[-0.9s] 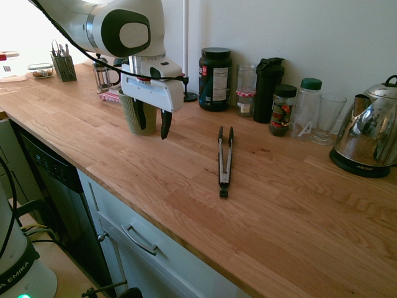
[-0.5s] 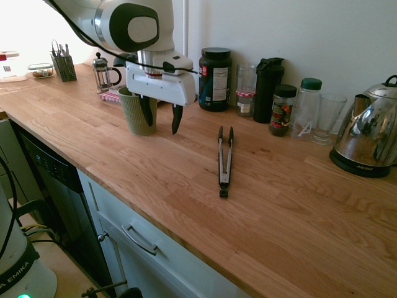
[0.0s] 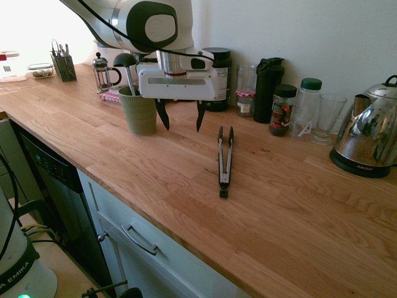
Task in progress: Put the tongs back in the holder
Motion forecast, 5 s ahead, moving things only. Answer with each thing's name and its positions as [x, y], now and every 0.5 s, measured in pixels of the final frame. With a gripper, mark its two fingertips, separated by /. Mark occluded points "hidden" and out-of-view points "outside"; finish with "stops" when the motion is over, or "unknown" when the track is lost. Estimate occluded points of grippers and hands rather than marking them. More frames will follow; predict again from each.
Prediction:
metal tongs with black tips: [225, 161] [225, 161] [225, 161] [225, 161] [225, 161] [224, 162] [218, 162] [209, 155] [206, 118] [189, 50] [162, 30]
gripper: [198, 129]/[170, 127] [216, 131]/[188, 130] [226, 136]/[199, 135] [225, 148]/[199, 144] [226, 148]/[200, 145] [224, 149]/[201, 146] [215, 151]/[204, 149] [209, 152]/[208, 152] [210, 109]/[210, 109] [194, 42]/[194, 42] [169, 19]/[169, 19]

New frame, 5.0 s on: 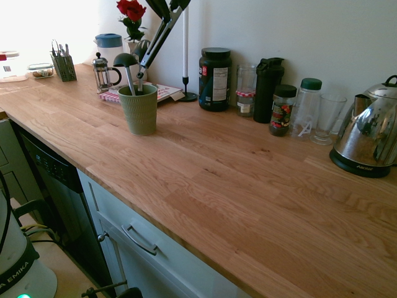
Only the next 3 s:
metal tongs with black tips: [162, 30] [162, 36] [160, 58] [155, 72] [154, 75] [154, 76] [153, 78]
black ladle with metal handle: [130, 84] [130, 84] [130, 84] [120, 81] [117, 80] [113, 78] [110, 76]
gripper: [169, 19]/[169, 19] [165, 26]/[165, 26] [164, 44]/[164, 44] [160, 60]/[160, 60] [159, 66]/[159, 66] [163, 67]/[158, 66] [161, 41]/[150, 37]

